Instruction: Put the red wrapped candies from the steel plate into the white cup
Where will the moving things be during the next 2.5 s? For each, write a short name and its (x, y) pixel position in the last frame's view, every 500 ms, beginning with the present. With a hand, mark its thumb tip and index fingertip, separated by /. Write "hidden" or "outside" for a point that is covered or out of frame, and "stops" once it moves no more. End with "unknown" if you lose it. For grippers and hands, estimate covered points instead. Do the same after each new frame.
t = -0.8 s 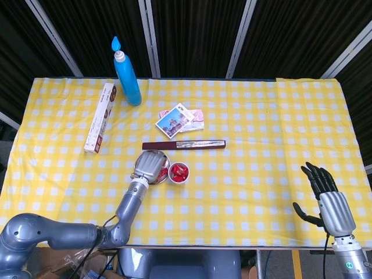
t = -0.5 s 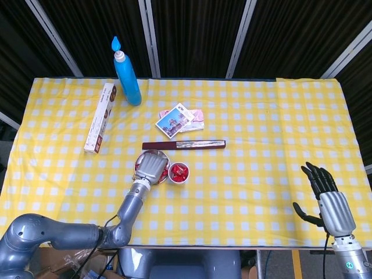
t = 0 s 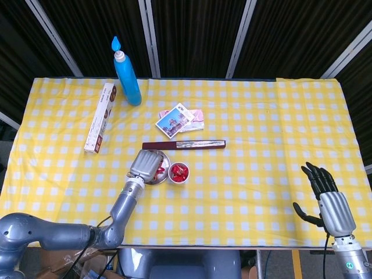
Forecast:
left robot hand: (159, 167)/(161, 162) (170, 167)/(174, 161) (176, 172)/(181, 165) (178, 176)/(186, 161) (152, 172)/(159, 148) (131, 169)/(137, 139)

